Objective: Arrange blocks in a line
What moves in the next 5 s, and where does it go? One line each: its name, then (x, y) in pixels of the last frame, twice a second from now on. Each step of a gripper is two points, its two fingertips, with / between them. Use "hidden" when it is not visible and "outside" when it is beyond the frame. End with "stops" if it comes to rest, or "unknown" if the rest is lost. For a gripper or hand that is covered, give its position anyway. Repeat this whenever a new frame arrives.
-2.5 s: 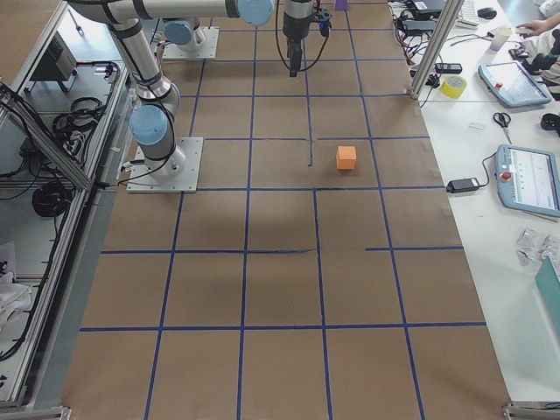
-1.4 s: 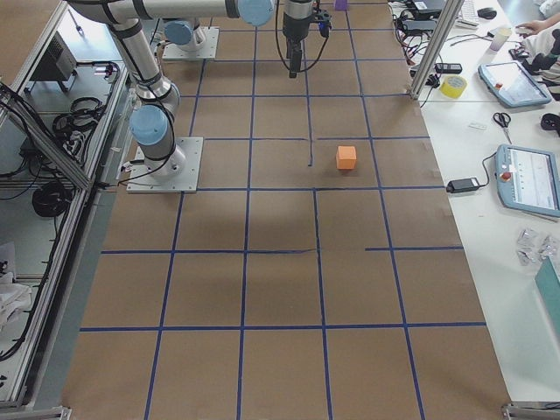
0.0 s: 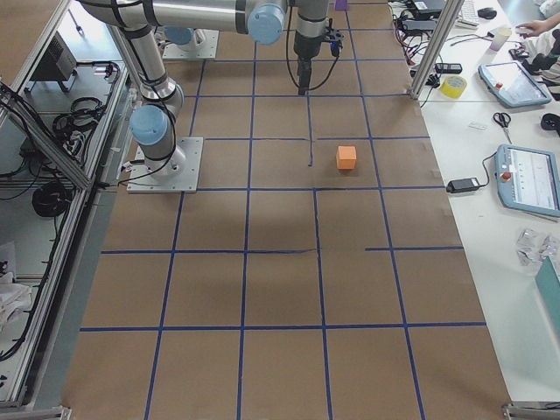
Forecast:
orange block: (347, 157) (347, 157) (347, 157) (346, 157) (346, 157) (348, 156) (349, 149) (351, 121) (352, 94) (345, 89) (338, 84)
robot's right gripper: (301, 77)/(302, 95) (332, 105)/(334, 124) (351, 129)/(356, 147) (354, 143)/(359, 161) (351, 146)/(356, 164) (348, 150)/(351, 165) (354, 146)/(356, 157) (357, 113)/(359, 124) (354, 89)/(354, 98) (342, 77)/(342, 86) (337, 73)/(336, 83)

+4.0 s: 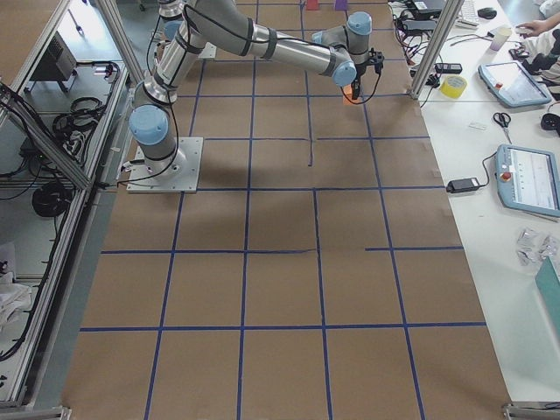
orange block: (352, 94) (345, 89) (338, 84) (333, 81) stops
robot's left gripper: outside outside outside outside outside outside (316, 17)/(318, 27) (335, 37)/(336, 48) (346, 59)/(348, 71) (344, 68)/(345, 81) (342, 69)/(342, 83)
robot's right gripper: (354, 89)/(354, 99) (342, 77)/(342, 86) (337, 73)/(337, 83) (337, 64)/(336, 79) (340, 61)/(338, 77) (330, 64)/(331, 81) (311, 58)/(313, 75) (306, 51)/(307, 69) (297, 53)/(297, 71) (293, 54)/(293, 72) (289, 56)/(289, 73)

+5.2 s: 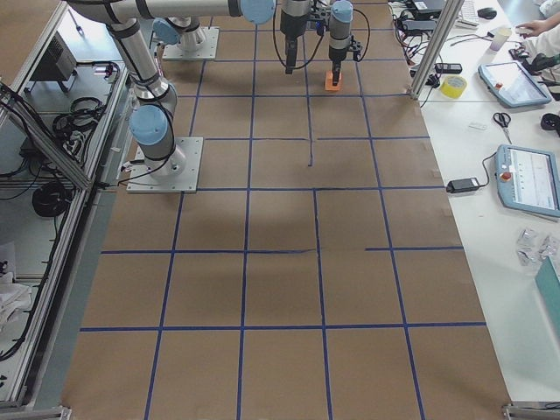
orange block: (333, 81) (335, 68) (338, 57) hidden hidden hidden hidden hidden hidden hidden (325, 3)
robot's left gripper: (340, 71)/(340, 83) (338, 74)/(338, 82) (342, 50)/(344, 58) (340, 18)/(344, 24) (332, 1)/(335, 6) outside outside outside outside/(330, 0) (327, 2)/(326, 7) (326, 2)/(326, 7)

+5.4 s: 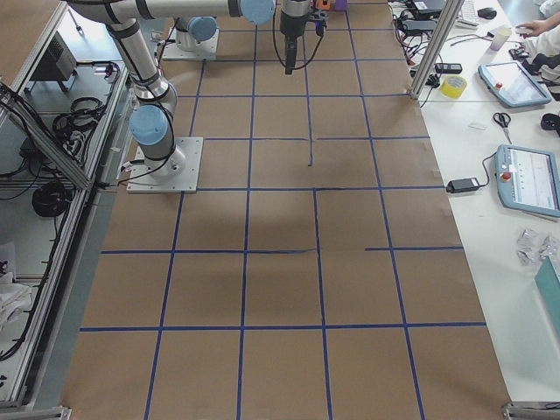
robot's left gripper: (326, 1)/(326, 7) (326, 1)/(326, 6) (327, 3)/(328, 8) (328, 2)/(328, 7) (328, 3)/(329, 8) outside/(329, 7) outside outside outside outside outside

